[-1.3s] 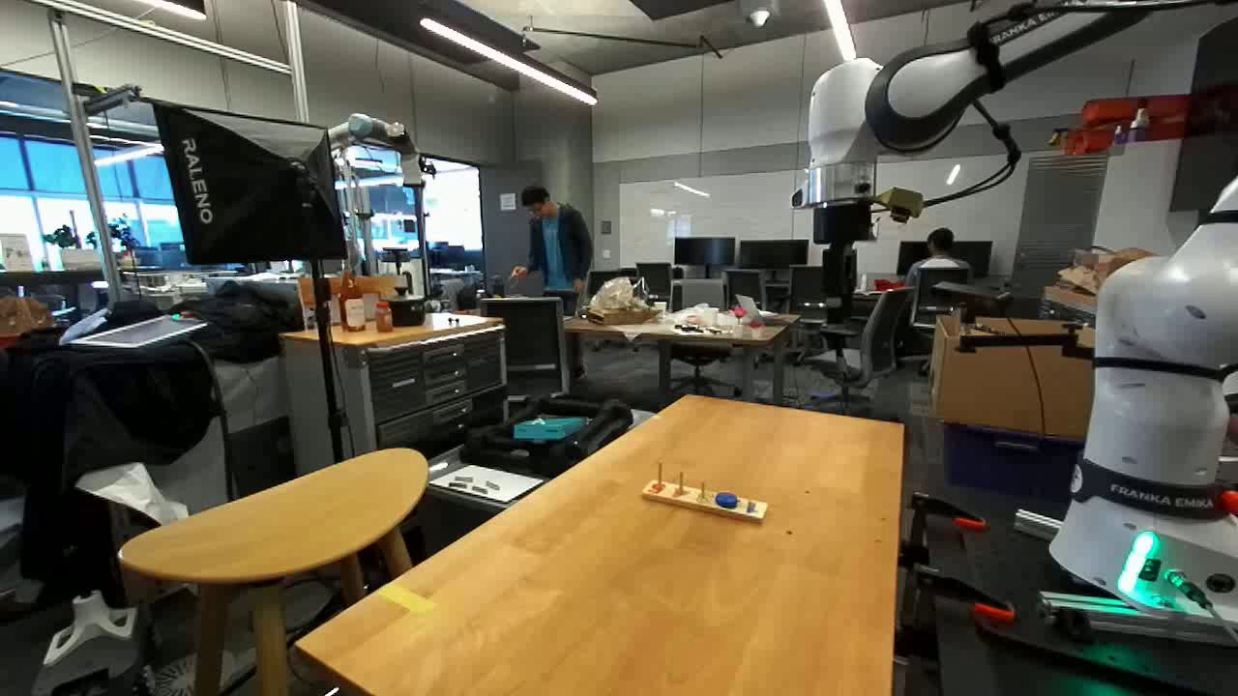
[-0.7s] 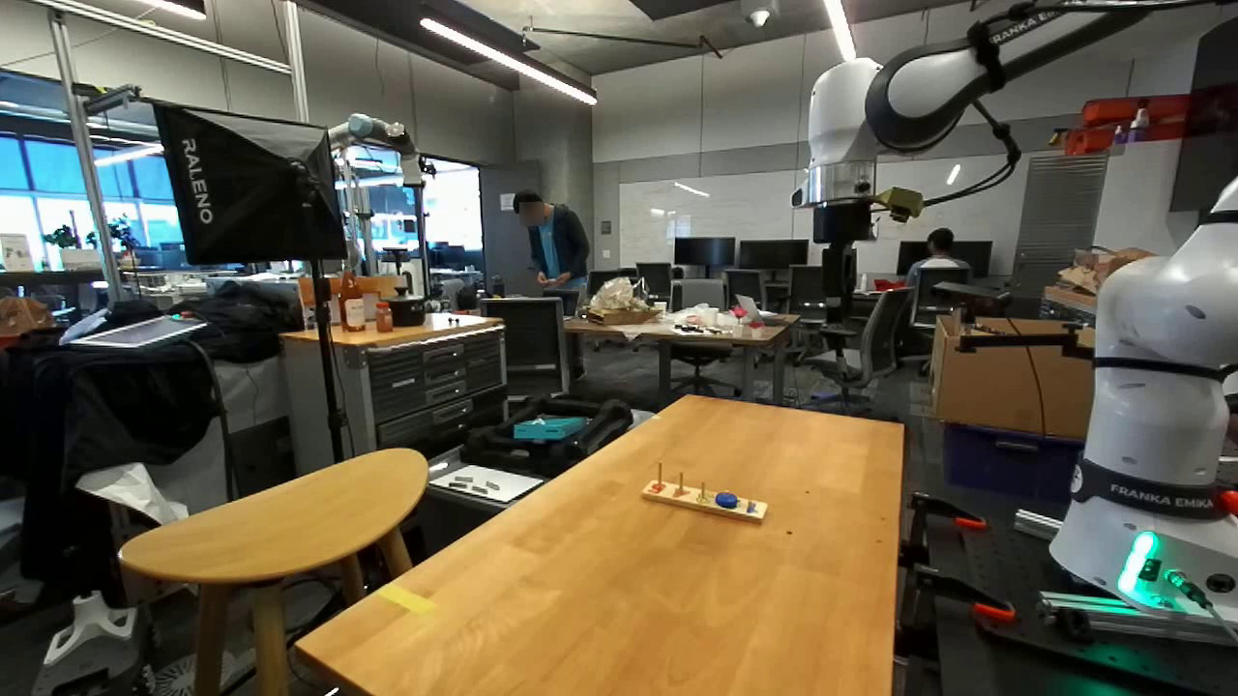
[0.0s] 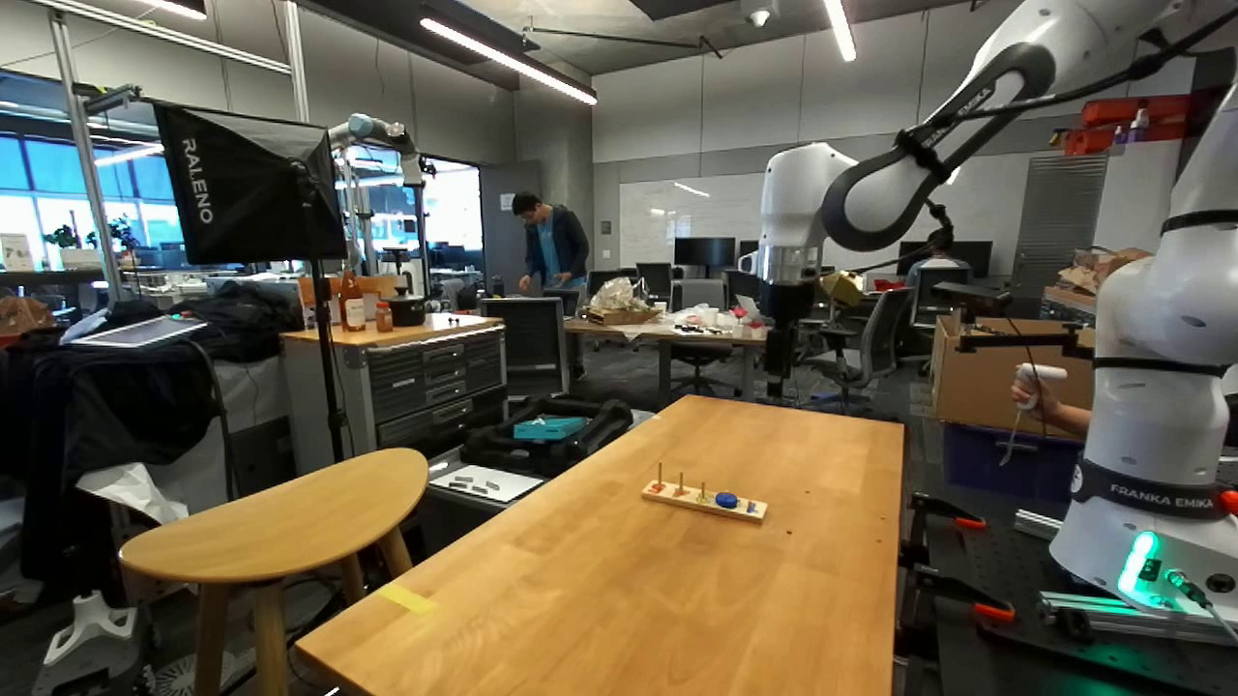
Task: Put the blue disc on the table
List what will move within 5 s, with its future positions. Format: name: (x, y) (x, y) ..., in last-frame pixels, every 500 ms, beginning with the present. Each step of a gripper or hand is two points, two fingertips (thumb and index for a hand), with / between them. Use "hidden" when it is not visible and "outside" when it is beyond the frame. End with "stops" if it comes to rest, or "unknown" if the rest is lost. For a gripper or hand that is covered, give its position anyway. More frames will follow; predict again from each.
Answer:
blue disc: (725, 499) (725, 499) (725, 499) (725, 499) (725, 499) (723, 499) (721, 492) (718, 465) (722, 451) (745, 472) (747, 475)
human hand: (1027, 375)/(1012, 389) (1008, 393)/(990, 405) (1006, 402)/(988, 416) (1011, 407)/(993, 420) (1015, 403)/(998, 417) (1020, 386)/(1003, 399) (1025, 378)/(1008, 391) (1032, 395)/(1016, 409) (1035, 408)/(1019, 422) (1029, 407)/(1013, 421) (1052, 365)/(1037, 379)
gripper: (783, 377)/(775, 395) (748, 433)/(737, 456) (737, 468)/(724, 492) (734, 477)/(719, 500) (737, 487)/(726, 508) (734, 496)/(729, 507) (725, 492)/(719, 503) (714, 468)/(707, 478) (732, 442)/(724, 452) (753, 455)/(740, 471) (732, 437)/(713, 458)

